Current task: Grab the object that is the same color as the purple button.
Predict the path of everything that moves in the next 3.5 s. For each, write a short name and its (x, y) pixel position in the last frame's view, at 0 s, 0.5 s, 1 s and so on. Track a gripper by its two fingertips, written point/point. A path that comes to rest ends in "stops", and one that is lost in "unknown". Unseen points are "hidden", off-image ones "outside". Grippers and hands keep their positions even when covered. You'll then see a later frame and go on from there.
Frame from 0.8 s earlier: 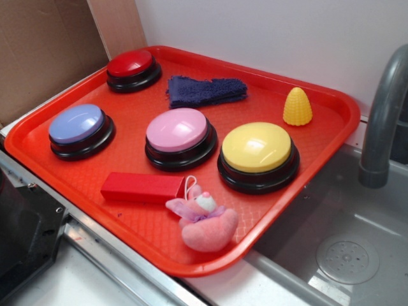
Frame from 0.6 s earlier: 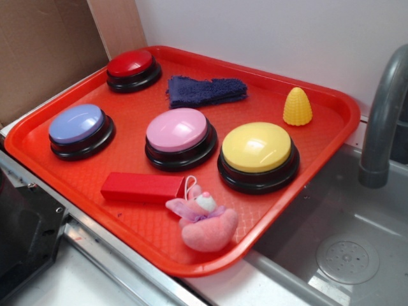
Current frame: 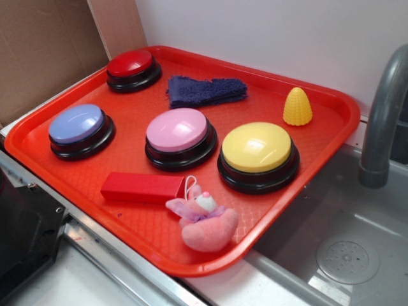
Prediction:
dark purple folded cloth: (206, 91) (206, 91) (206, 91) (206, 90) (205, 89) (195, 85) (145, 69) (94, 54)
robot's right gripper: outside outside/(156, 10) (160, 33)/(179, 53) (179, 70)/(197, 93) (206, 83)/(211, 111) (213, 77)/(215, 102) (204, 89)/(206, 103) (116, 61)/(125, 68)

